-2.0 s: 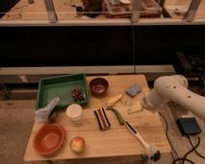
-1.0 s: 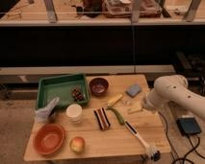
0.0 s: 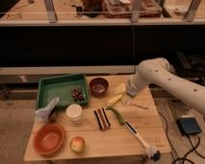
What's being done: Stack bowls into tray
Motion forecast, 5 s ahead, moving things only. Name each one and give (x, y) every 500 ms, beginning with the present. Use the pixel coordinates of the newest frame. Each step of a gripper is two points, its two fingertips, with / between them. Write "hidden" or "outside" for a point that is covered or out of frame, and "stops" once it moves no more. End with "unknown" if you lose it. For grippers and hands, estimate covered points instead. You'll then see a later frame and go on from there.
dark purple bowl: (99, 87) (99, 87) (99, 87) (99, 87) (99, 87) (101, 86) (103, 85) (100, 82) (94, 84) (85, 96) (76, 108)
robot's right gripper: (134, 94)/(114, 95) (129, 88)/(110, 89) (127, 87)/(108, 87) (117, 82)/(99, 81) (112, 86)/(96, 84) (105, 89)/(98, 88) (110, 87)/(109, 87) (113, 80)/(112, 80) (100, 86)/(99, 86) (92, 92)/(91, 92) (88, 98)/(87, 98)

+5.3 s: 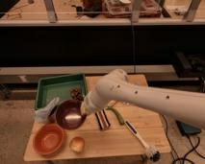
dark purple bowl: (71, 115) (64, 118) (57, 121) (52, 124) (53, 129) (55, 130) (51, 132) (46, 135) (46, 135) (46, 135) (45, 134)
orange bowl: (49, 139) (49, 139) (49, 139) (49, 139) (52, 137) (55, 133) (51, 134) (47, 137) stops
robot's right gripper: (83, 114)/(82, 114) (75, 131)/(73, 131) (67, 123)/(66, 123) (68, 123)/(60, 124) (72, 124)/(50, 127) (74, 123)/(51, 126) (74, 123)/(52, 126) (70, 127)/(47, 129) (68, 130)/(45, 132) (67, 131)/(45, 133) (60, 132)/(51, 133)

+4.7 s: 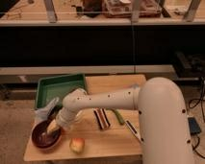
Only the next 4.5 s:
dark purple bowl: (46, 135) (45, 133) (48, 132) (52, 125) (57, 118) (65, 91) (62, 75) (49, 78) (54, 86) (55, 88)
orange bowl: (47, 137) (47, 137) (49, 134) (53, 127) (58, 120) (66, 93) (62, 77) (50, 80) (55, 88) (56, 90)
robot's right gripper: (64, 131)/(47, 133) (57, 132)/(54, 132) (59, 132)/(57, 132) (59, 131)/(58, 131) (69, 120)/(68, 120) (76, 94)/(75, 93) (71, 80)/(70, 79) (62, 84)/(54, 80) (68, 92)/(52, 84) (69, 93)/(52, 84)

